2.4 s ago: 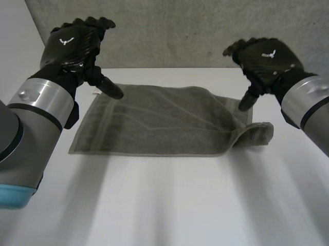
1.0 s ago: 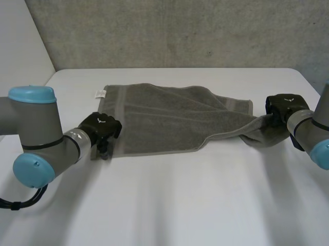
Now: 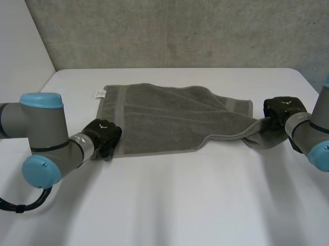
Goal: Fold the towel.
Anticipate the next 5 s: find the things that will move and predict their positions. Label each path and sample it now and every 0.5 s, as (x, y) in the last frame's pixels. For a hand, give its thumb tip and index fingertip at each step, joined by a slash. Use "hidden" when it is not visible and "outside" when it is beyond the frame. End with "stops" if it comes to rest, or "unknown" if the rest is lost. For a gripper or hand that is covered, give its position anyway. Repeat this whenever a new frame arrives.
left hand: (105, 156)/(114, 145) (98, 154)/(106, 141) (97, 158)/(106, 139) (98, 160)/(107, 140) (98, 156)/(106, 137) (99, 158)/(109, 131) (99, 160)/(111, 127) (99, 160)/(111, 127) (99, 160)/(111, 127) (99, 155)/(110, 126) (99, 146)/(108, 125)

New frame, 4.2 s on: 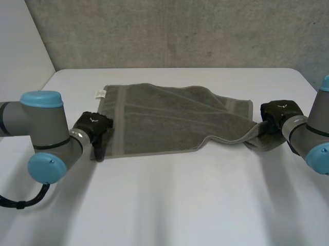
gray towel: (177, 120) (179, 120) (181, 120) (183, 123) (186, 134) (194, 144) (192, 137) (190, 137) (188, 137) (194, 137) (224, 141)
left hand: (99, 160)/(111, 127) (99, 151)/(109, 125) (99, 142)/(107, 124) (92, 135)/(98, 122) (66, 135)/(72, 121) (76, 135)/(80, 122) (80, 124)/(81, 113) (86, 139)/(91, 109) (91, 151)/(98, 108) (91, 149)/(98, 105) (88, 146)/(95, 101)
right hand: (270, 132)/(264, 120) (271, 130)/(264, 118) (271, 128)/(265, 117) (277, 129)/(268, 117) (294, 135)/(276, 122) (283, 129)/(266, 115) (275, 124)/(261, 107) (280, 140)/(265, 113) (283, 160)/(269, 132) (294, 146)/(284, 130) (285, 113)/(278, 100)

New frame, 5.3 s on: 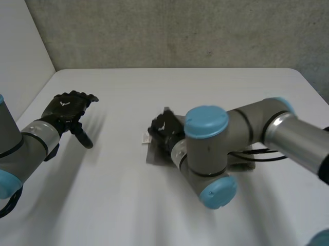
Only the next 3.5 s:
gray towel: (199, 141) (198, 141) (192, 141) (176, 141) stops
left hand: (90, 146)/(97, 100) (105, 141)/(115, 93) (118, 138)/(130, 89) (118, 122)/(126, 69) (125, 107)/(128, 53) (158, 141)/(164, 93) (169, 162)/(174, 118) (132, 110)/(129, 53)
right hand: (162, 148)/(152, 135) (217, 139)/(197, 97) (240, 159)/(226, 139) (180, 134)/(165, 113) (178, 147)/(153, 113) (201, 155)/(186, 119) (207, 158)/(196, 122) (247, 98)/(252, 49)

